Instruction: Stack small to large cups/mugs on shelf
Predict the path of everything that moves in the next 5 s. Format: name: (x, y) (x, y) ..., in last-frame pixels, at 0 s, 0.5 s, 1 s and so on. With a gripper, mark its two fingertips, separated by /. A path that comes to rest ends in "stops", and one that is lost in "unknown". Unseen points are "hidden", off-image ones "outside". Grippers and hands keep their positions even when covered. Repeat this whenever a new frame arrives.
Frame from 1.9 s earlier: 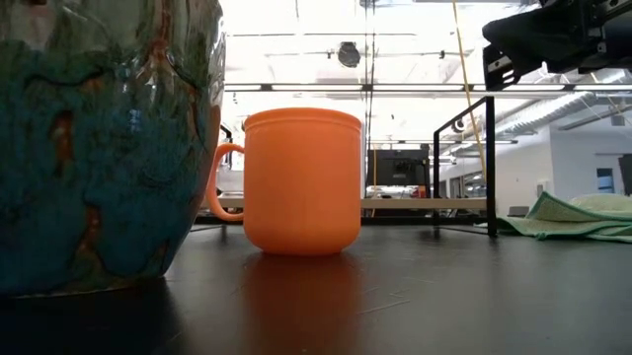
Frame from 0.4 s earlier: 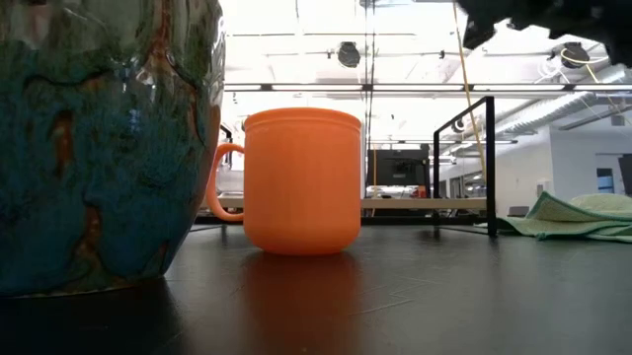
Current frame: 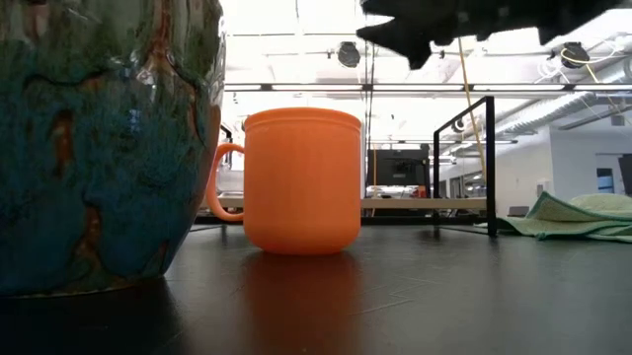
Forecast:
orange plastic mug: (295, 181) (295, 181) (295, 181) (295, 181) (297, 181) (300, 181) (350, 172) (397, 159) (444, 160) (478, 178) (464, 172)
right gripper: (361, 6)/(355, 34) (341, 0)/(335, 1) (306, 21)/(309, 29) (316, 77)/(311, 67) (325, 124)/(317, 107) (334, 158)/(328, 148) (362, 152)/(355, 146) (390, 140)/(382, 138) (419, 141)/(405, 141) (435, 158)/(415, 158) (422, 147)/(404, 148)

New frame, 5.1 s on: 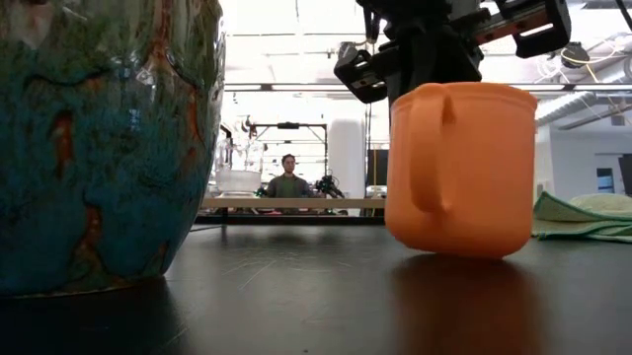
orange plastic mug: (460, 171) (459, 174) (458, 175) (458, 175) (460, 172) (459, 173) (458, 174) (457, 176) (465, 171) (485, 169) (504, 170)
right gripper: (419, 144)/(402, 146) (419, 127)/(389, 134) (401, 78)/(376, 84) (439, 117)/(428, 121) (471, 155)/(466, 153) (478, 155)/(473, 152) (478, 147)/(473, 145) (478, 144)/(473, 144) (472, 149)/(465, 149) (467, 150)/(457, 150) (466, 154)/(454, 154)

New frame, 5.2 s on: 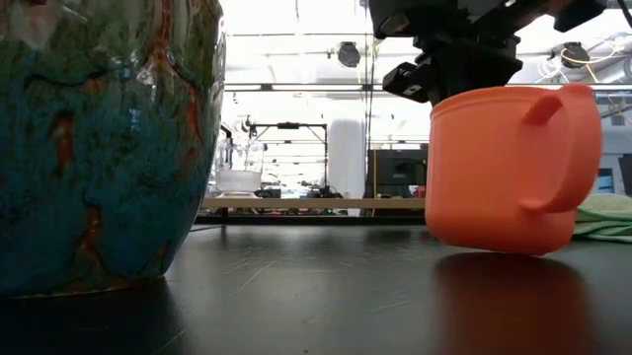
orange plastic mug: (510, 170) (487, 175) (409, 97) (380, 122) (344, 150) (343, 153) (347, 158) (351, 163) (347, 163) stops
right gripper: (466, 155)/(453, 155) (464, 158)/(452, 158) (407, 74)/(400, 75) (379, 104)/(373, 105) (346, 135)/(342, 135) (342, 138)/(338, 138) (343, 142)/(339, 142) (346, 146)/(342, 146) (342, 147)/(338, 147) (339, 148)/(334, 146) (329, 120)/(325, 120)

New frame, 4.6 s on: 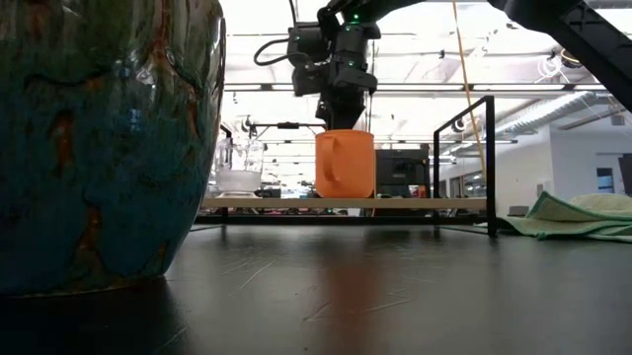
right gripper: (338, 148)/(333, 146) (327, 113)/(323, 113) outside outside outside (507, 24)/(511, 28) (513, 35)/(516, 38) stops

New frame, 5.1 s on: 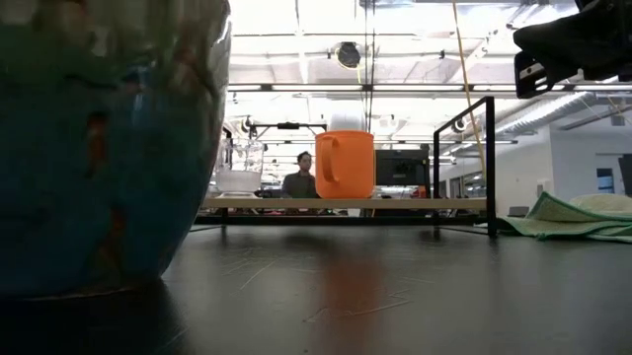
blue-green glazed ceramic mug: (98, 134) (96, 139) (99, 138) (99, 138) (99, 138) (99, 138) (101, 137) (101, 137) (108, 133) (160, 118) (264, 114)
right gripper: (512, 35)/(515, 39) (513, 38)/(516, 42) (513, 38)/(516, 42) (514, 45)/(517, 49) (515, 53)/(517, 57) (515, 54)/(518, 58) (515, 57)/(518, 61) stops
left gripper: outside outside outside outside outside (135, 71)/(149, 80) (138, 77)/(151, 84) (150, 95)/(160, 99) (157, 96)/(167, 100) (191, 93)/(199, 97) (261, 97)/(267, 101)

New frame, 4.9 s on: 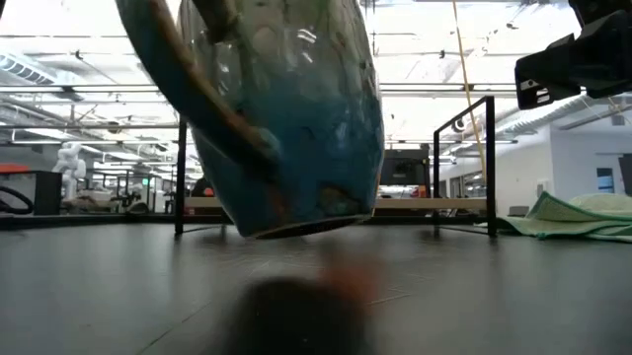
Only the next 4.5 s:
blue-green glazed ceramic mug: (269, 106) (246, 144) (254, 156) (265, 161) (267, 163) (267, 164) (267, 164) (265, 163) (258, 157) (271, 132)
left gripper: (265, 89)/(271, 93) (246, 131)/(252, 133) (243, 141)/(249, 142) (238, 125)/(244, 127) (244, 121)/(250, 123) (253, 122)/(259, 124) (259, 131)/(265, 132) (254, 141)/(261, 142) (260, 149)/(266, 150) (277, 128)/(283, 130)

